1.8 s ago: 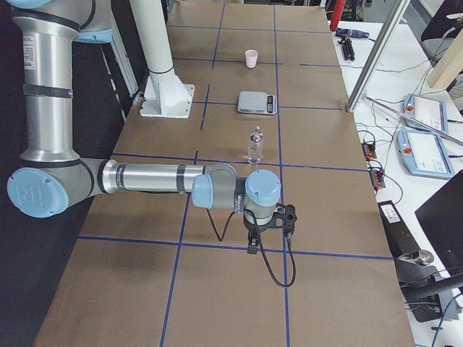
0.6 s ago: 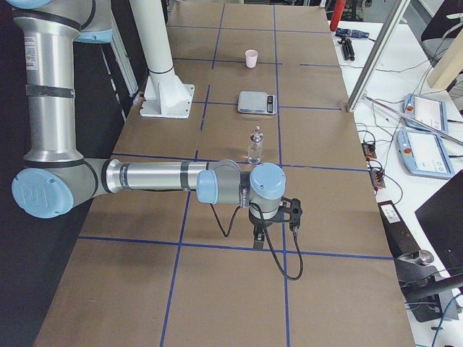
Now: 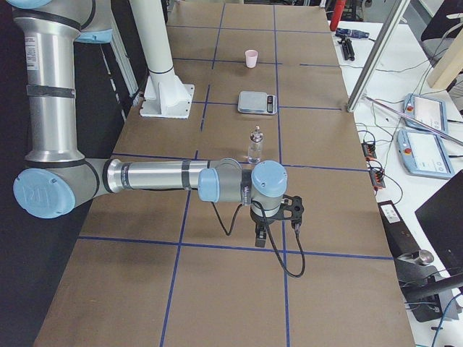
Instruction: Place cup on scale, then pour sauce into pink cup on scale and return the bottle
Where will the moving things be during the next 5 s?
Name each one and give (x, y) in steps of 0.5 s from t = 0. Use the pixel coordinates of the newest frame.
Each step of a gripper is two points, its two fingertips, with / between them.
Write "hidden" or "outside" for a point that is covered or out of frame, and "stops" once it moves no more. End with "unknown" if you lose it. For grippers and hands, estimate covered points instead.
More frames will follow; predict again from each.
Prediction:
robot's left gripper: outside (266, 2)/(263, 8) (257, 20)/(257, 26) (253, 36)/(255, 42) (252, 43)/(253, 50) (252, 45)/(253, 52) (251, 47)/(252, 54) (251, 49)/(252, 56) (251, 49)/(252, 56) (252, 52)/(253, 56) (252, 53)/(252, 55)

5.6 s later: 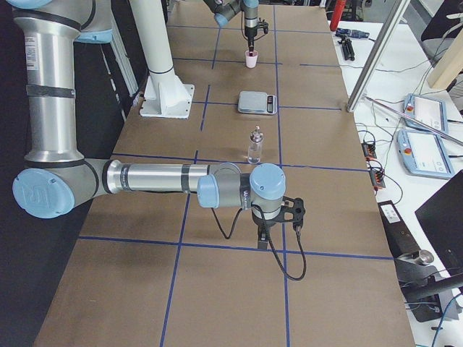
pink cup: (251, 59) (250, 59) (249, 53) (251, 61) (255, 75) (259, 88) (258, 91) (256, 92) (255, 92) stops
robot's left gripper: (251, 54)/(251, 56) (251, 55)/(251, 56) (249, 50)/(249, 50) (249, 47)/(249, 48) (255, 60)/(255, 60) (256, 83)/(256, 83) (255, 89)/(256, 89) (252, 87)/(253, 87) stops
robot's right gripper: (265, 217)/(263, 243) (265, 217)/(263, 243) (265, 215)/(263, 241) (269, 206)/(268, 232) (269, 204)/(266, 230) stops

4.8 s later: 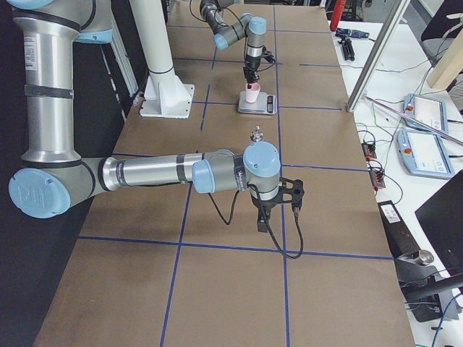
robot's left gripper: (249, 88)/(249, 89) (248, 86)/(251, 90) (246, 75)/(253, 83) (246, 52)/(250, 59) (264, 25)/(261, 33) outside/(277, 5) outside outside outside outside outside
robot's right gripper: (268, 202)/(265, 227) (268, 201)/(265, 227) (268, 200)/(265, 225) (268, 198)/(266, 223) (268, 195)/(266, 220) (268, 174)/(267, 198) (264, 139)/(261, 160) (251, 116)/(248, 135) (252, 106)/(252, 125) (249, 108)/(250, 125) (240, 115)/(240, 131)

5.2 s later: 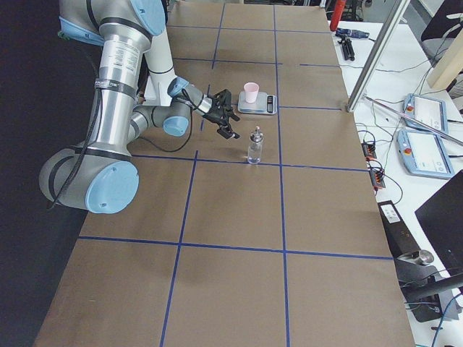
robot's right gripper: (239, 121)/(239, 137) (238, 128)/(238, 144) (240, 132)/(240, 147) (241, 138)/(242, 152) (243, 137)/(244, 151) (246, 139)/(246, 153) (246, 143)/(246, 157) (247, 145)/(248, 158) (250, 144)/(250, 157) (254, 143)/(254, 156) (259, 143)/(259, 157)

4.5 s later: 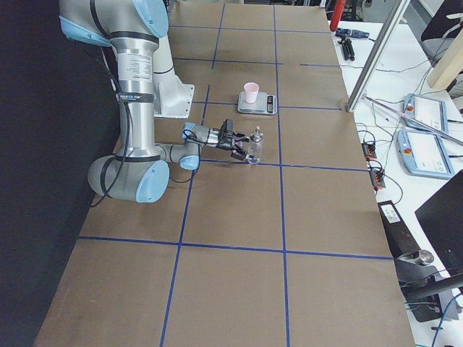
clear glass sauce bottle: (255, 147) (255, 147) (256, 147) (256, 146) (256, 144) (257, 137) (259, 127) (261, 110) (264, 98) (267, 94) (268, 95)
robot's right gripper: (254, 143)/(254, 156) (259, 143)/(259, 157) (261, 143)/(261, 157) (261, 143)/(262, 156) (263, 144)/(263, 154) (264, 136)/(265, 145) (265, 126)/(268, 134) (267, 112)/(271, 116) (270, 101)/(274, 102) (274, 98)/(278, 96) (275, 102)/(278, 97)

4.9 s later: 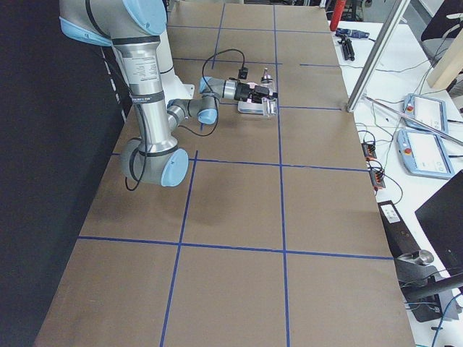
clear glass sauce bottle: (268, 95) (265, 95) (262, 96) (259, 97) stops
robot's right gripper: (275, 101)/(278, 96) (273, 102)/(275, 95) (267, 103)/(268, 94) (266, 102)/(267, 93) (266, 105)/(267, 95) (266, 104)/(267, 94) (265, 101)/(266, 91) stops

